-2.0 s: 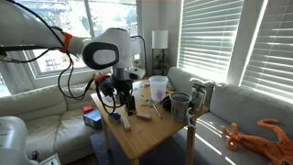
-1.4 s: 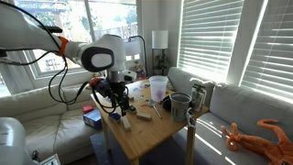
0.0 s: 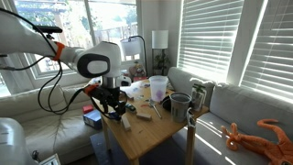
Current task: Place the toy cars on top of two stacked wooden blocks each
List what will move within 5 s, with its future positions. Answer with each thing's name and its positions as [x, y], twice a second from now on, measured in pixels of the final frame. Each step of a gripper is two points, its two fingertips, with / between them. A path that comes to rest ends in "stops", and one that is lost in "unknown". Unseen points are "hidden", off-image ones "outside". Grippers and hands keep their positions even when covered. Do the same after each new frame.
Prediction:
blue toy car: [114, 117] [114, 117] [114, 117] [114, 117] [114, 117] [114, 117] [115, 115] [115, 114] [116, 115] [117, 118] [120, 120]
gripper: [119, 120]/[107, 113] [118, 122]/[107, 115] [119, 121]/[108, 115] [121, 120]/[109, 114] [120, 121]/[109, 114] [120, 121]/[109, 116] [120, 120]/[110, 114] [119, 119]/[110, 112] [120, 120]/[111, 113] [120, 124]/[114, 114] [121, 127]/[116, 116]

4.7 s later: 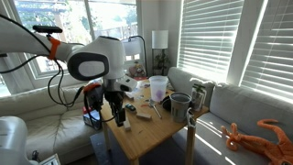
blue toy car: [118, 119] [121, 121] [125, 121] [127, 121] stops
gripper: [121, 125]/[115, 115] [122, 127]/[118, 116] [127, 128]/[122, 117] [129, 128]/[124, 117] [129, 128]/[124, 118] [128, 128]/[124, 118] [128, 128]/[124, 118] [128, 128]/[124, 118] [129, 128]/[124, 117] [129, 128]/[124, 116] [130, 124]/[124, 112]

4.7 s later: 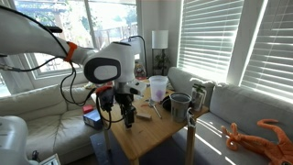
gripper: [129, 127]/[124, 115] [131, 117]/[125, 107] [133, 105]/[123, 99] [135, 103]/[124, 98] [136, 104]/[123, 100] [134, 107]/[121, 103] [134, 109]/[121, 105] [135, 111]/[122, 106] [137, 111]/[124, 106] stops

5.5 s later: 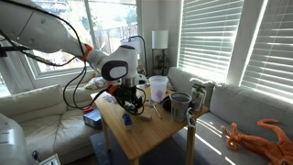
dark green toy car: [131, 109] [131, 108] [132, 107] [135, 105] [138, 109] [140, 111] [141, 111] stops
gripper: [136, 112]/[125, 106] [136, 111]/[125, 107] [137, 111]/[126, 106] [140, 109]/[129, 104] [144, 112]/[131, 108] [145, 114]/[132, 110] [147, 115]/[133, 111] [148, 115]/[135, 111] stops

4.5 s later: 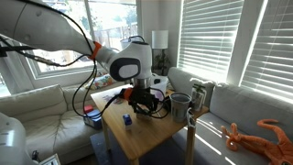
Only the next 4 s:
gripper: [150, 116]/[136, 112] [150, 116]/[136, 112] [150, 116]/[137, 112] [150, 116]/[137, 113] [151, 117]/[136, 113] [152, 118]/[136, 114] [153, 115]/[137, 111] [149, 109]/[133, 104] [134, 104]/[123, 96]

